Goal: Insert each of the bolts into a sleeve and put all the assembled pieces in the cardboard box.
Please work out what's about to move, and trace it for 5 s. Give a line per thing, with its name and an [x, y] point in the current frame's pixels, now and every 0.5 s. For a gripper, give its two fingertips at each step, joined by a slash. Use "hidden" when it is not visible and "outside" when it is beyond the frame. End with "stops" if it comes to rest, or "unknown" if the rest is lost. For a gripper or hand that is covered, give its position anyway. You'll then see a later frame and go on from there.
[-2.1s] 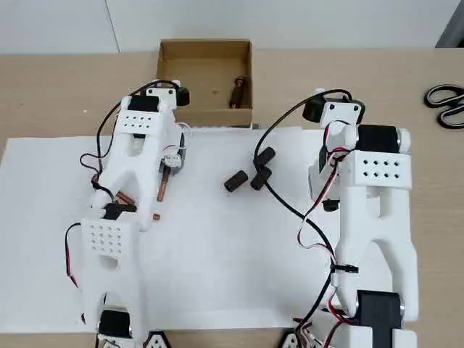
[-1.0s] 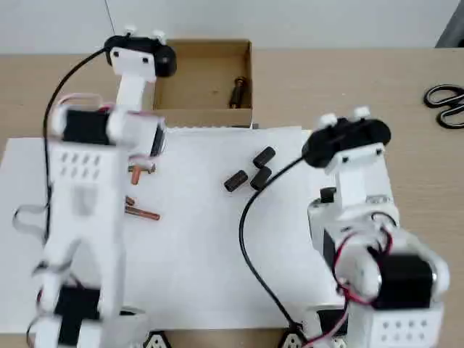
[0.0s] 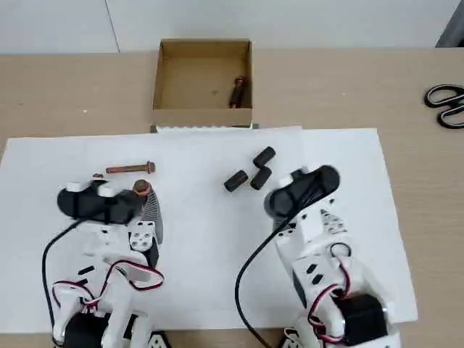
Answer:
copper bolt: [144, 205] [150, 186] [181, 189] [199, 197] [204, 201] [208, 207] [213, 216] [217, 223] [223, 228] [223, 228] [244, 213]
black sleeve: hidden hidden hidden [228, 224] [222, 225] [221, 224] hidden hidden hidden [219, 224] [241, 208]
left gripper: [138, 190]/[151, 189] [132, 176]/[148, 173] [161, 178]/[179, 173] [181, 185]/[199, 181] [186, 188]/[205, 184] [190, 193]/[210, 190] [195, 203]/[214, 200] [200, 209]/[219, 207] [200, 205]/[216, 206] [186, 193]/[195, 195] [162, 191]/[169, 192]
right gripper: [270, 203]/[286, 198] [246, 221]/[260, 214] [227, 231]/[241, 220] [221, 228]/[235, 217] [216, 229]/[229, 218] [214, 227]/[226, 216] [211, 224]/[224, 213] [210, 222]/[223, 210] [211, 220]/[224, 208] [209, 221]/[223, 208] [229, 205]/[246, 196]

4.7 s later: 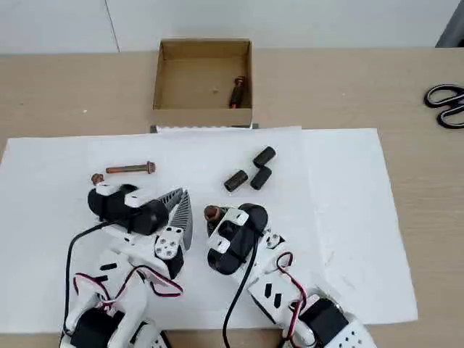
copper bolt: [223, 228] [258, 202] [256, 165] hidden hidden hidden hidden hidden [230, 78] stops
black sleeve: [219, 224] [255, 198] hidden hidden hidden hidden hidden [225, 99] stops
left gripper: [181, 189]/[186, 191] [150, 193]/[158, 193] [138, 191]/[146, 191] stops
right gripper: [208, 221]/[223, 208] [244, 194]/[261, 188] [243, 157]/[260, 150] [225, 115]/[241, 108] [207, 73]/[223, 66] [200, 55]/[226, 39] [212, 62]/[244, 42] [232, 96]/[265, 84] [250, 140]/[282, 141] [248, 173]/[277, 181] [246, 172]/[275, 182]

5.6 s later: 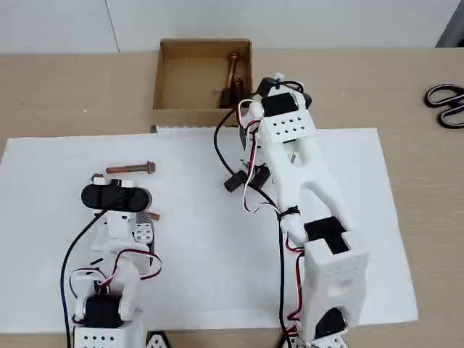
black sleeve: [261, 178] [261, 178] [261, 178] [259, 179] [261, 176] [269, 164] [277, 152] [295, 172] [315, 200] [327, 218] [326, 218]
left gripper: [138, 191]/[146, 191] [138, 191]/[146, 191] [138, 191]/[146, 191] [138, 191]/[146, 191] [135, 190]/[142, 190] [126, 187]/[134, 187] [117, 183]/[125, 183] [106, 184]/[116, 181] [95, 185]/[108, 179] [87, 187]/[102, 178] [83, 189]/[101, 176]
right gripper: [244, 163]/[275, 175] [246, 167]/[273, 178] [246, 169]/[271, 180] [248, 174]/[268, 179] [253, 173]/[270, 175] [261, 160]/[277, 164] [269, 148]/[285, 154] [287, 167]/[303, 174] [308, 194]/[323, 201] [319, 210]/[335, 218] [319, 210]/[334, 218]

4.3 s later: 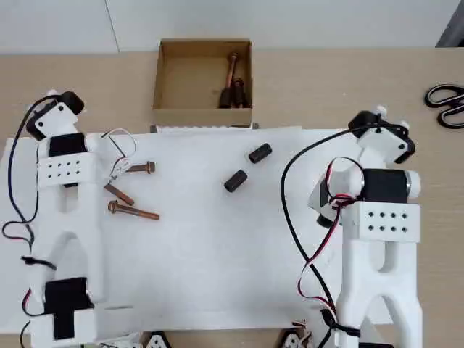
copper bolt: [113, 189] [113, 189] [113, 189] [112, 190] [111, 190] [111, 188] [115, 172] [122, 162] [137, 190] [152, 191] [171, 184]
black sleeve: [327, 217] [326, 218] [326, 219] [325, 223] [324, 227] [323, 231] hidden [317, 213] [301, 228] [251, 216] [228, 216]
left gripper: [88, 186]/[103, 178] [84, 188]/[101, 177] [81, 190]/[100, 175] [85, 191]/[102, 177] [92, 192]/[106, 180] [99, 189]/[110, 179] [104, 167]/[116, 161] [116, 151]/[131, 149] [129, 179]/[145, 177] [137, 179]/[154, 175] [152, 173]/[170, 167]
right gripper: [320, 210]/[335, 217] [319, 210]/[334, 218] [318, 211]/[334, 219] [318, 215]/[333, 222] [317, 219]/[332, 226] [317, 222]/[333, 229] [319, 216]/[335, 221] [308, 214]/[326, 212] [290, 224]/[308, 220] [241, 220]/[258, 211] [219, 220]/[236, 210]

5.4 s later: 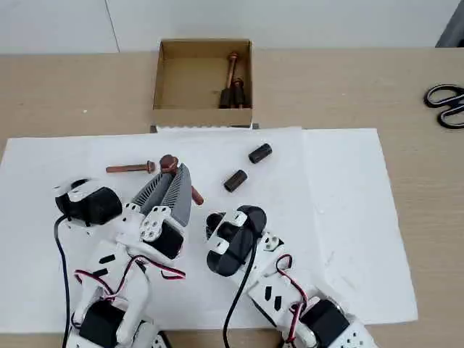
copper bolt: [184, 183] [195, 190] [200, 196] [198, 192] [200, 196] [203, 202] [206, 209] [209, 216] [212, 222] [214, 223] [216, 225]
black sleeve: [217, 223] [223, 219] [223, 215] [222, 221] [220, 220] [219, 220] [219, 220] [219, 221] hidden hidden hidden
left gripper: [163, 172]/[183, 164] [175, 177]/[195, 170] [182, 181]/[201, 176] [179, 178]/[199, 173] [182, 180]/[201, 176] [185, 186]/[204, 182] [188, 194]/[207, 190] [191, 202]/[211, 198] [193, 204]/[212, 202] [185, 197]/[205, 197] [177, 190]/[197, 192]
right gripper: [208, 227]/[224, 215] [215, 223]/[230, 211] [214, 219]/[230, 206] [214, 225]/[229, 213] [212, 224]/[228, 211] [211, 223]/[226, 209] [211, 221]/[225, 209] [209, 220]/[223, 208] [206, 219]/[219, 206] stops

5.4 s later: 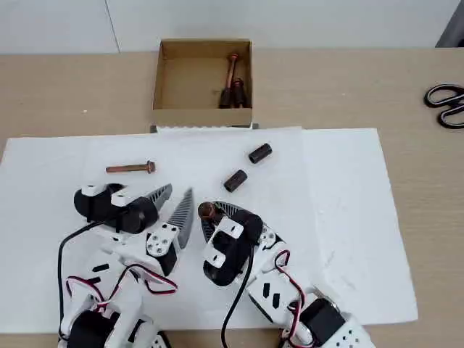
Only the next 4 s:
copper bolt: [218, 227] [251, 181] [271, 153] hidden [216, 82] hidden hidden hidden [208, 63]
black sleeve: [215, 221] [249, 177] [270, 150] hidden [217, 86] hidden hidden hidden [212, 65]
left gripper: [171, 184]/[191, 188] [145, 187]/[157, 188] [129, 189]/[136, 189] stops
right gripper: [202, 217]/[216, 202] [236, 172]/[253, 163] [251, 112]/[269, 106] [235, 67]/[252, 57] [216, 82]/[231, 59] [211, 86]/[226, 61] [217, 83]/[231, 62] [235, 118]/[252, 104] [251, 153]/[273, 146]

